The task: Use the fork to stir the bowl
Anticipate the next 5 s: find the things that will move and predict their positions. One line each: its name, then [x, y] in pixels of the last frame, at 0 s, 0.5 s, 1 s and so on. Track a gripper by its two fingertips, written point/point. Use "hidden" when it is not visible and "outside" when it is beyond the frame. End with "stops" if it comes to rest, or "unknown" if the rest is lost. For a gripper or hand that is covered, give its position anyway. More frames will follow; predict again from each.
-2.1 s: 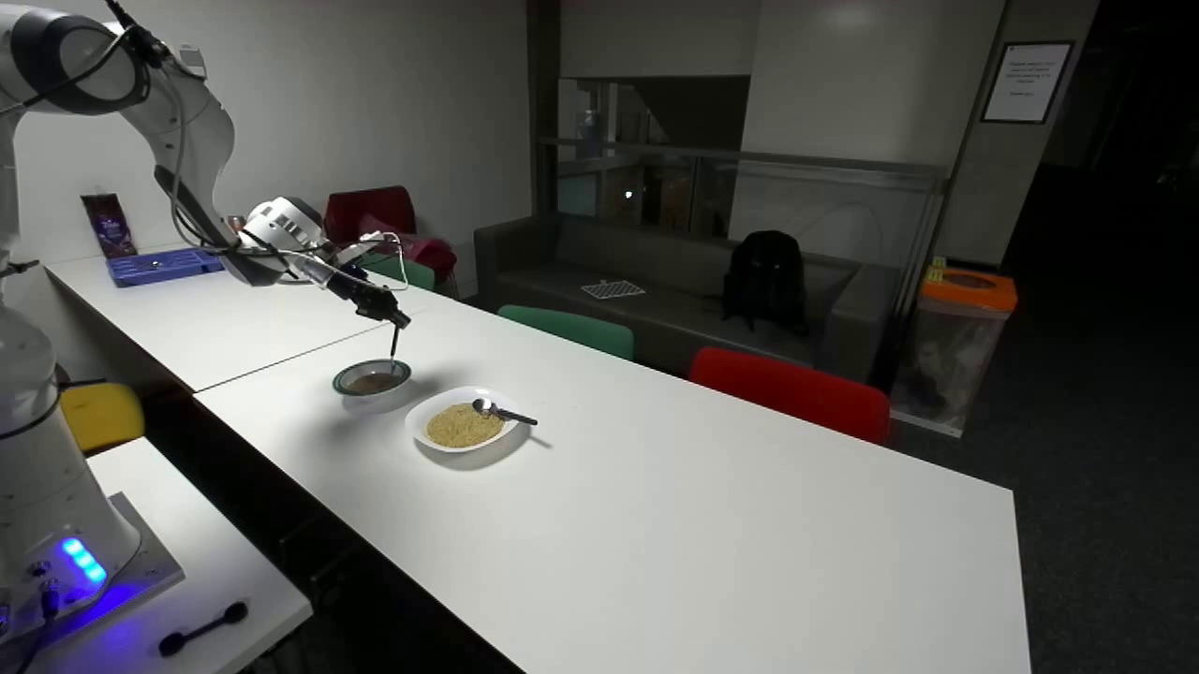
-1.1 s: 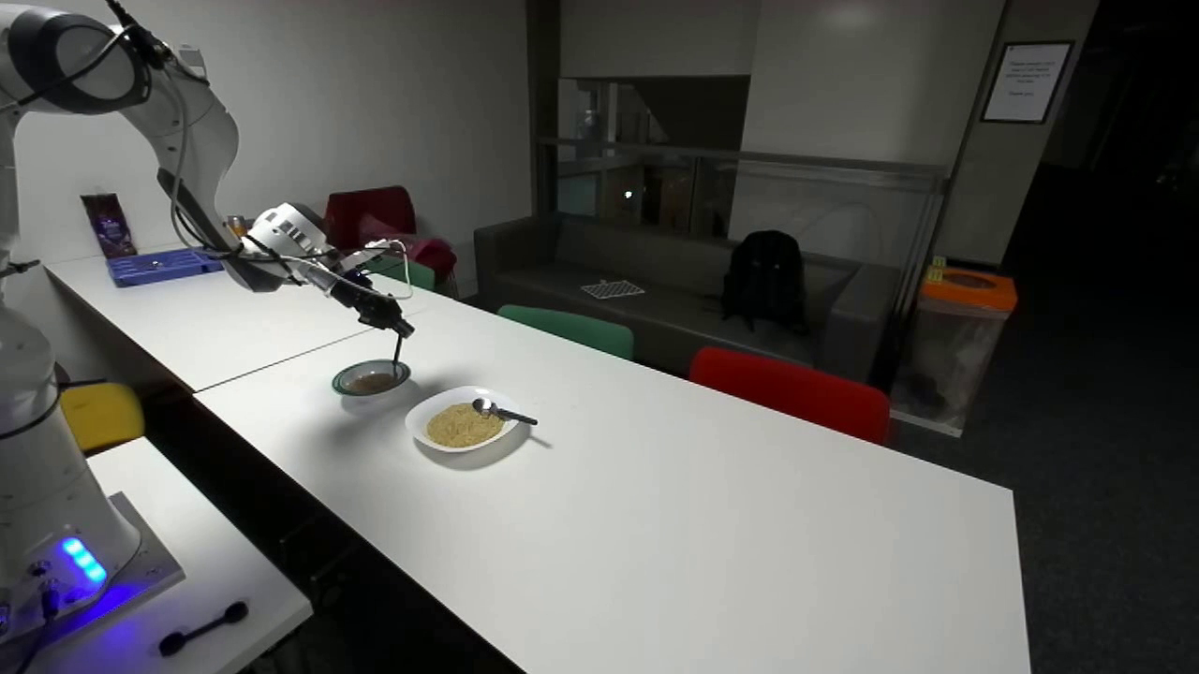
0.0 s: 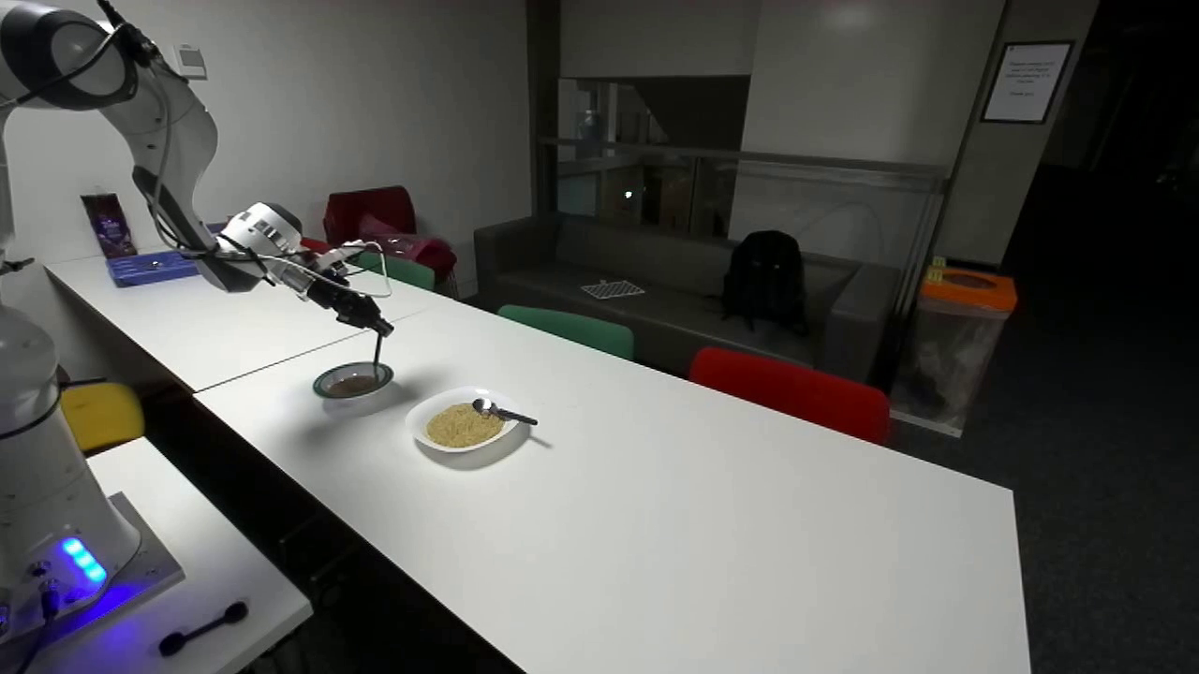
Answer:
black-handled fork: [377, 358] [369, 356] [361, 355] [354, 354] [353, 352] [353, 350] [355, 350] [361, 349] [366, 349] stops
gripper: [391, 332]/[389, 333] [381, 330]/[379, 332] [371, 327]/[370, 329] [368, 325]/[366, 327] [365, 325]/[364, 326] [366, 322]/[364, 323] [369, 322]/[367, 324] [374, 324]/[372, 326] [380, 321]/[379, 322] stops

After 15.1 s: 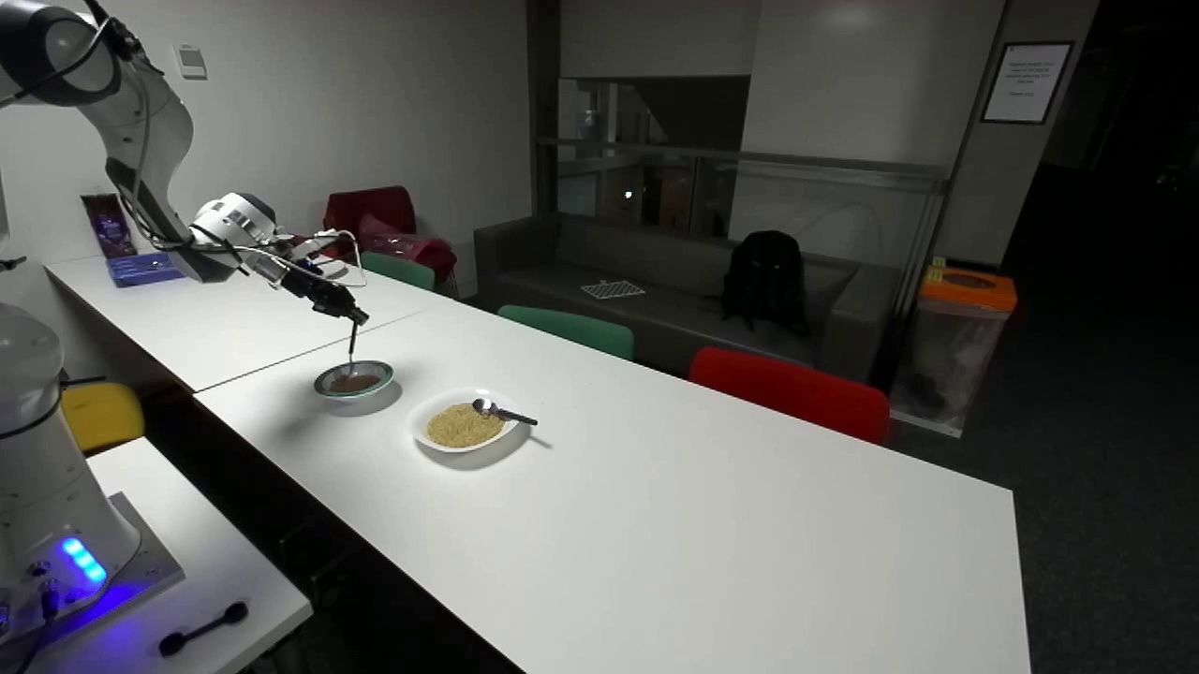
black-handled fork: [352, 348] [358, 346] [363, 348] [367, 349] [371, 350] [376, 353] [378, 356] [374, 360] stops
gripper: [366, 320]/[365, 322] [373, 319]/[371, 321] [378, 319]/[376, 321] [381, 320]/[380, 322] [386, 321]/[384, 323] [392, 324]/[390, 326] [393, 330]/[391, 332] [390, 335]/[388, 337] [387, 337]/[385, 339] stops

